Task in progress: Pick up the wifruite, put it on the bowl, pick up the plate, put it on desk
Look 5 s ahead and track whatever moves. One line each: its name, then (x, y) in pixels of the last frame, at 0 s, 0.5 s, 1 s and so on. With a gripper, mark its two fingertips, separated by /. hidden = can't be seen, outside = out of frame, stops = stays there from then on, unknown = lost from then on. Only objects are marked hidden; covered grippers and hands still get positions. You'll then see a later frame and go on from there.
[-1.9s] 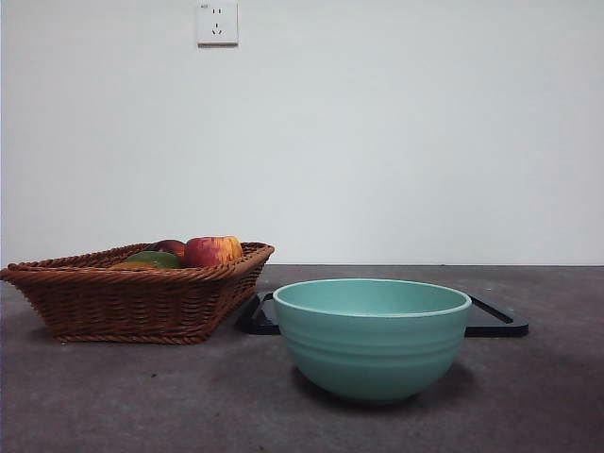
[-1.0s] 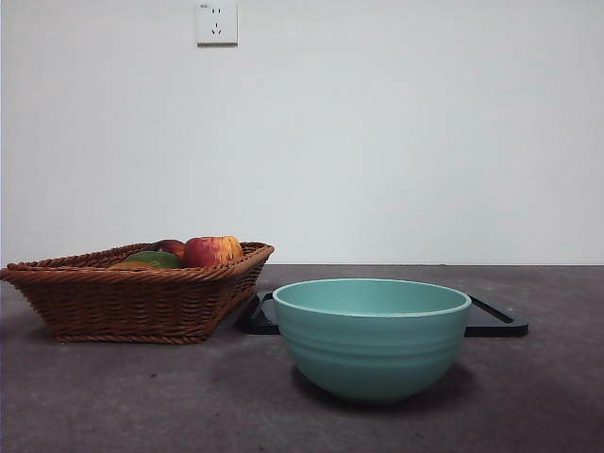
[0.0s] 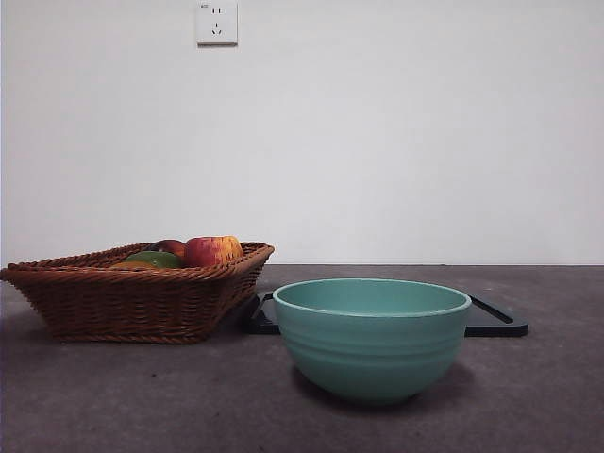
orange-brown round fruit: (133, 285) (133, 285) (133, 285) (133, 285) (133, 285) (130, 285) (140, 206) (238, 156) (343, 264) (360, 302) (372, 330)
left gripper: outside outside (0, 57)/(28, 10) (43, 140)/(107, 112) (90, 247)/(164, 237) (100, 286)/(164, 280) (109, 212)/(173, 206) (205, 163)/(281, 148) (313, 270)/(390, 264) (329, 307)/(409, 312) (338, 320)/(421, 325)

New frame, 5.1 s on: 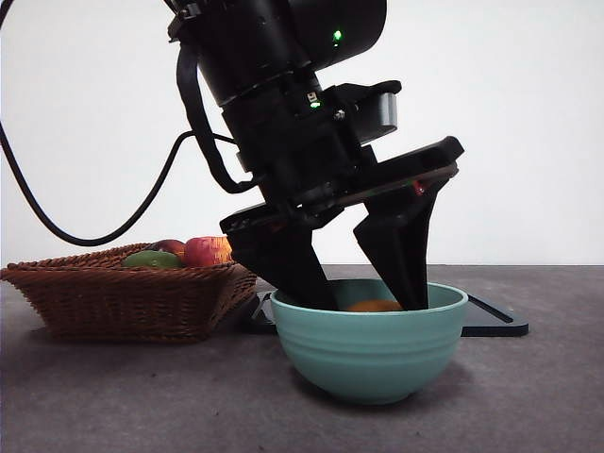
orange-brown round fruit: (376, 338) (377, 339) (377, 339) (377, 339) (377, 339) (377, 339) (376, 340) hidden hidden (375, 285) hidden
teal bowl: (369, 340) (371, 340) (371, 340) (371, 340) (371, 340) (371, 340) (360, 319) (334, 272) (358, 253) (371, 285) (370, 287)
left gripper: (340, 321)/(424, 325) (324, 146)/(405, 108) (144, 61)/(206, 15) (135, 111)/(194, 48) (142, 148)/(198, 75) stops
right gripper: outside outside outside outside outside (432, 251)/(477, 270) (398, 292)/(418, 295) (384, 250)/(398, 253) (403, 239)/(412, 242) (406, 272)/(419, 276) (406, 219)/(437, 226)

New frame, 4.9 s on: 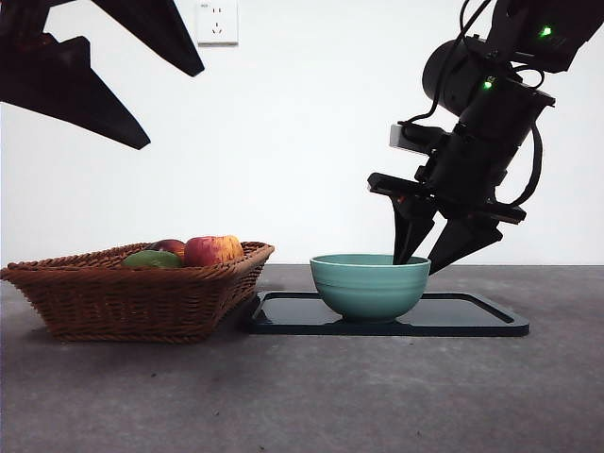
left gripper: (144, 146)/(199, 74) (144, 146)/(199, 74) (144, 146)/(199, 74) (144, 146)/(199, 74) (157, 136)/(210, 65) (257, 93)/(310, 36) (328, 153)/(380, 124) (344, 246)/(394, 241) (360, 271)/(406, 274) (359, 280)/(401, 282) (359, 281)/(390, 284)
right gripper: (394, 272)/(423, 277) (438, 92)/(472, 103) outside (596, 50)/(602, 90) (596, 50)/(602, 90) (596, 49)/(602, 90) (595, 49)/(602, 90) (596, 49)/(602, 90) (598, 51)/(602, 90) stops

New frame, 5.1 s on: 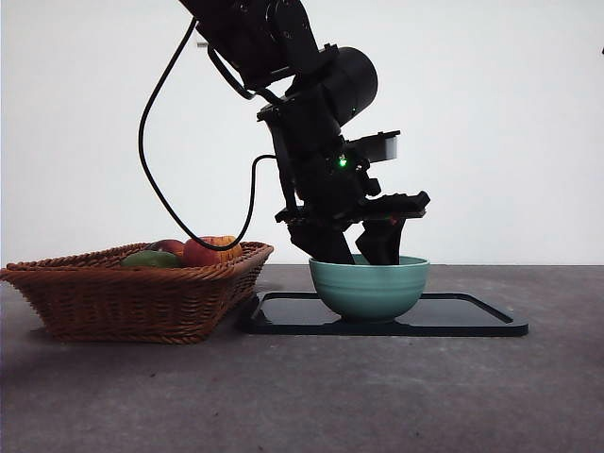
orange-brown round fruit: hidden (361, 220) (278, 56) (166, 167) (177, 271) (179, 283) stops
left gripper: (359, 281)/(389, 284) (342, 209)/(383, 211) (254, 54)/(305, 42) (137, 157)/(197, 155) (159, 267)/(209, 267) (159, 281)/(202, 281) (145, 276)/(202, 274) (149, 168)/(208, 146) (116, 117)/(163, 58) stops
right gripper: (602, 52)/(602, 92) (602, 52)/(602, 92) (601, 51)/(602, 91) (595, 47)/(602, 88) (595, 47)/(602, 88) (595, 47)/(602, 88) (595, 47)/(602, 88) (595, 47)/(602, 88) (595, 47)/(602, 88) (570, 39)/(602, 78) (443, 96)/(491, 117)

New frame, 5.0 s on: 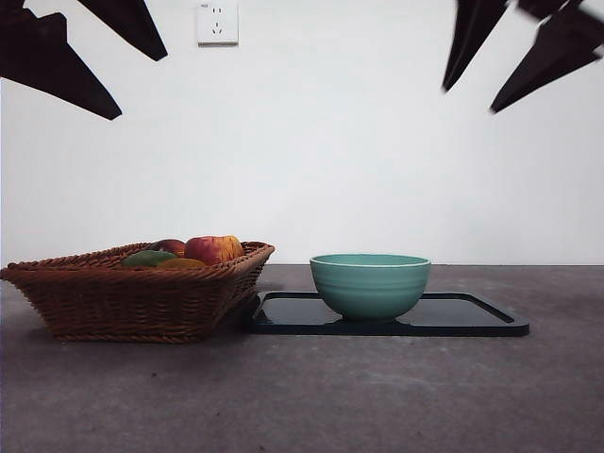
teal bowl: (370, 287) (370, 287) (372, 284) (387, 101) (398, 161) (381, 278) (373, 337) stops
left gripper: (116, 117)/(162, 58) (116, 117)/(161, 58) (114, 118)/(160, 58) (114, 118)/(160, 59) (114, 118)/(160, 59) (114, 118)/(160, 59) (114, 118)/(160, 59) (112, 120)/(157, 60) (112, 118)/(153, 64) (123, 101)/(136, 86) (126, 97)/(133, 90)
right gripper: (444, 91)/(493, 111) (405, 230)/(449, 241) (410, 279)/(420, 282) (431, 99)/(441, 103) (447, 159)/(461, 162) (427, 275)/(443, 278) (406, 324)/(447, 339) (411, 214)/(475, 246) (462, 31)/(515, 86) (523, 28)/(534, 43) (518, 26)/(526, 37)

